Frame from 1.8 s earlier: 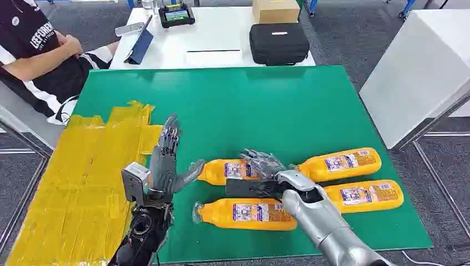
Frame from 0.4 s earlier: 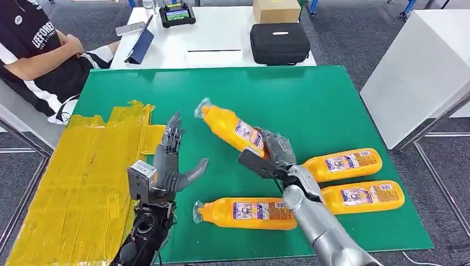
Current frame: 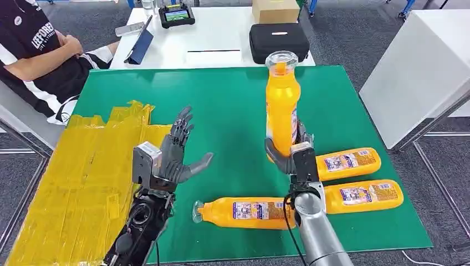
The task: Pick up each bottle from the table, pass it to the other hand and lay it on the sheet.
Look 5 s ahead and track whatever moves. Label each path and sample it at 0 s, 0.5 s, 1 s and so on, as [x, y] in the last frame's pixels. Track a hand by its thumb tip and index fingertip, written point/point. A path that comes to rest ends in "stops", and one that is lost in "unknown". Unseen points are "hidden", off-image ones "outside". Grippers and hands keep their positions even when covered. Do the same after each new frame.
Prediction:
orange bottle: [282, 109] [271, 107] [212, 133] [200, 139] [201, 140] [181, 133] [145, 128] [138, 144] [140, 149] [141, 151] [141, 153]
left robot hand: [211, 154]/[190, 107] [217, 150]/[200, 100] [220, 146]/[203, 95] [219, 145]/[210, 105] [219, 143]/[210, 106] [199, 142]/[191, 100] [169, 147]/[165, 104] [164, 158]/[171, 132] [162, 159]/[167, 135] [164, 158]/[165, 130] [168, 148]/[168, 109]
right robot hand: [267, 140]/[296, 121] [257, 139]/[286, 119] [214, 168]/[231, 134] [203, 173]/[219, 138] [204, 175]/[219, 134] [224, 179]/[249, 124] [259, 182]/[302, 115] [280, 179]/[318, 113] [276, 180]/[312, 117] [265, 187]/[292, 126] [253, 206]/[251, 154]
person's right hand: [75, 40]/[81, 51] [75, 40]/[81, 51] [75, 40]/[81, 51] [111, 35]/[113, 30] [126, 33]/[130, 24] [129, 33]/[135, 25] [127, 34]/[133, 26] [126, 33]/[132, 25] [115, 37]/[120, 30] [93, 34]/[97, 34] [67, 20]/[74, 29]

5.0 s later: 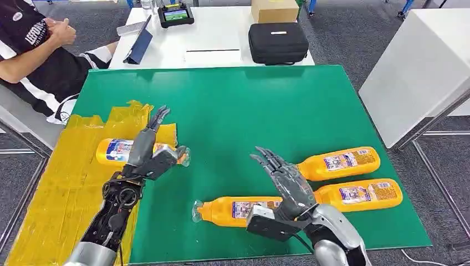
orange bottle: [141, 153] [141, 154] [149, 123] [152, 93] [154, 68] stops
orange bottle: [248, 213] [248, 213] [248, 201] [250, 177] [268, 152] [307, 135] [264, 137] [213, 145] [197, 151] [198, 149] [193, 147]
left robot hand: [168, 148]/[168, 109] [129, 158]/[139, 95] [126, 156]/[133, 93] [128, 157]/[132, 97] [140, 165]/[143, 102] [194, 188]/[196, 115] [223, 183]/[220, 127] [219, 169]/[213, 123] [214, 158]/[212, 119] [213, 154]/[209, 128] [205, 148]/[200, 122]
right robot hand: [253, 206]/[251, 154] [247, 223]/[239, 179] [253, 218]/[248, 181] [255, 201]/[258, 162] [265, 181]/[283, 146] [280, 160]/[320, 139] [248, 167]/[281, 139] [213, 181]/[236, 143] [201, 184]/[220, 146] [201, 184]/[221, 146] [211, 184]/[236, 137]
person's right hand: [67, 20]/[74, 29] [102, 73]/[107, 79] [132, 109]/[134, 126] [125, 80]/[128, 94] [119, 56]/[123, 68] outside outside [81, 21]/[87, 29] [74, 23]/[79, 31] [76, 22]/[81, 31] [84, 29]/[86, 36]
person's left hand: [60, 21]/[62, 31] [73, 48]/[68, 58] [70, 65]/[79, 68] [67, 56]/[79, 62] [64, 51]/[79, 58] [64, 53]/[79, 59] [64, 54]/[79, 60] [67, 41]/[76, 48] [69, 24]/[72, 32] [70, 22]/[74, 30] [77, 27]/[82, 33]

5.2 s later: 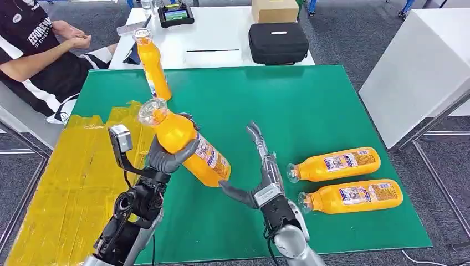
orange bottle: [187, 146] [155, 140] [133, 149] [117, 160] [124, 162] [128, 164] [128, 166] [120, 143] [97, 82] [115, 55] [132, 53]
left robot hand: [197, 141]/[190, 116] [172, 153]/[179, 122] [154, 159]/[158, 131] [142, 162]/[140, 135] [156, 153]/[144, 117] [165, 148]/[148, 105] [166, 152]/[153, 103] [166, 159]/[157, 104] stops
right robot hand: [221, 183]/[250, 125] [279, 169]/[328, 117] [297, 165]/[351, 115] [304, 163]/[357, 115] [301, 164]/[344, 117] [310, 163]/[340, 116] [335, 159]/[352, 116] [351, 158]/[363, 122] [357, 154]/[365, 124] [351, 157]/[354, 129] [343, 166]/[345, 140]
person's right hand: [90, 36]/[90, 42] [89, 35]/[90, 41] [87, 36]/[89, 42] [86, 37]/[87, 43] [85, 37]/[88, 43] [83, 38]/[87, 45] [93, 80]/[86, 99] [111, 126]/[93, 155] [108, 87]/[114, 107] [127, 73]/[137, 86] [136, 68]/[142, 73]
person's left hand: [83, 32]/[87, 37] [79, 32]/[84, 38] [77, 33]/[83, 39] [76, 34]/[83, 39] [75, 34]/[81, 39] [75, 32]/[79, 38] [72, 34]/[78, 39] [65, 41]/[78, 44] stops

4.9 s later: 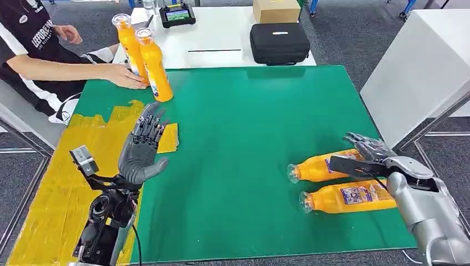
orange bottle: [337, 165] [337, 168] [331, 162] [333, 126] [308, 112] [268, 114] [237, 125] [211, 136] [192, 144] stops
orange bottle: [355, 197] [359, 206] stops
left robot hand: [168, 159]/[159, 103] [170, 159]/[162, 105] [172, 160]/[162, 108] [179, 160]/[166, 110] [197, 165]/[188, 111] [218, 172]/[213, 111] [219, 170]/[212, 111] [217, 167]/[210, 110] [214, 165]/[207, 111] [214, 163]/[212, 126] [211, 161]/[208, 131]
right robot hand: [342, 163]/[344, 137] [347, 176]/[350, 151] [345, 173]/[348, 148] [345, 150]/[355, 121] [311, 143]/[330, 115] [261, 148]/[288, 123] [235, 162]/[256, 132] [216, 175]/[234, 140] [203, 182]/[220, 145] stops
person's right hand: [140, 76]/[147, 85] [120, 37]/[123, 25] [120, 37]/[123, 25] [120, 37]/[124, 26] [120, 37]/[124, 27] [120, 37]/[124, 27] [120, 36]/[124, 25] [120, 36]/[123, 25] [120, 36]/[123, 26] [118, 34]/[119, 25] [96, 77]/[101, 81]
person's left hand: [67, 39]/[81, 42] [68, 40]/[81, 42] [68, 40]/[81, 42] [68, 40]/[81, 42] [68, 40]/[81, 42] [68, 40]/[81, 42] [68, 40]/[81, 42] [68, 40]/[82, 42] [75, 44]/[87, 44] [98, 29]/[106, 24] [113, 32]/[120, 25]

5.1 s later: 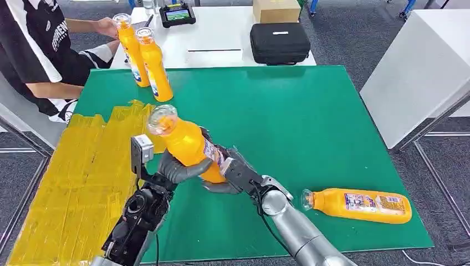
orange bottle: [188, 144] [164, 128] [155, 147] [153, 158] [160, 158] [167, 157] [170, 162] [169, 157] [105, 90] [114, 75] [114, 70]
left robot hand: [211, 160]/[206, 132] [170, 142]/[156, 115] [161, 157]/[160, 132] [159, 162]/[161, 136] [167, 153]/[159, 123] [175, 144]/[157, 109] [151, 146]/[155, 106] [154, 149]/[159, 109] [154, 150]/[160, 111] [159, 149]/[165, 112] [164, 147]/[170, 112]
right robot hand: [203, 183]/[219, 146] [225, 175]/[241, 120] [247, 168]/[270, 114] [264, 166]/[290, 112] [275, 171]/[294, 119] [286, 176]/[298, 126] [323, 196]/[321, 146] [355, 216]/[360, 170] [378, 215]/[378, 173] [380, 215]/[383, 179] [375, 217]/[375, 186]
person's right hand: [91, 88]/[97, 96] [91, 88]/[97, 96] [91, 89]/[96, 97] [90, 89]/[96, 97] [90, 89]/[96, 97] [90, 90]/[95, 98] [95, 58]/[101, 66] [140, 140]/[131, 166] [91, 87]/[115, 111] [123, 95]/[132, 107] [111, 85]/[128, 99]
person's left hand: [115, 34]/[122, 26] [117, 34]/[124, 26] [117, 29]/[125, 20] [117, 27]/[125, 17] [117, 29]/[125, 20] [117, 30]/[124, 22] [112, 25]/[116, 14] [107, 26]/[112, 17] [115, 26]/[123, 15] stops

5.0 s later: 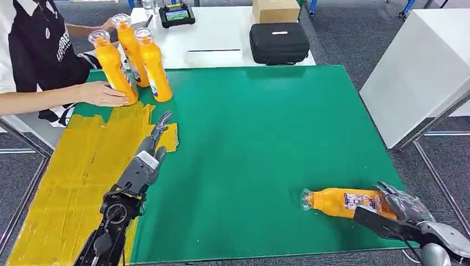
orange bottle: [359, 205] [351, 197] [339, 191] [322, 129] [281, 132] [237, 140] [208, 145] [205, 148] [207, 149] [207, 148] [183, 136]
smartphone: [130, 29] [130, 29] [130, 29] [130, 29] [130, 29] [130, 29] [130, 29] [130, 29] [129, 28] [128, 26] [111, 24]
left robot hand: [164, 147]/[170, 112] [166, 146]/[172, 111] [166, 148]/[171, 113] [187, 156]/[175, 111] [200, 159]/[189, 109] [210, 163]/[198, 109] [216, 163]/[204, 109] [218, 162]/[210, 111] [221, 162]/[217, 118] [222, 160]/[219, 122] [201, 144]/[179, 115]
right robot hand: [375, 217]/[375, 186] [365, 212]/[366, 186] [355, 208]/[354, 180] [310, 157]/[343, 131] [275, 161]/[305, 134] [239, 170]/[261, 139] [214, 176]/[232, 144] [209, 180]/[228, 149] [208, 183]/[229, 151] [208, 182]/[229, 151] [214, 185]/[228, 143]
person's right hand: [111, 85]/[128, 99] [73, 46]/[83, 55] [57, 95]/[48, 109] [40, 85]/[36, 98] [44, 108]/[39, 123] [51, 131]/[46, 147] [56, 149]/[50, 166] [53, 136]/[45, 154] [61, 93]/[54, 109] [92, 59]/[94, 70] [114, 45]/[120, 56]
person's left hand: [116, 28]/[123, 18] [115, 24]/[123, 15] [88, 43]/[95, 48] [86, 25]/[93, 26] [83, 61]/[85, 68] [74, 98]/[70, 111] [68, 122]/[61, 138] [79, 85]/[80, 91] [103, 26]/[116, 18] [114, 24]/[130, 14] [102, 24]/[123, 17]

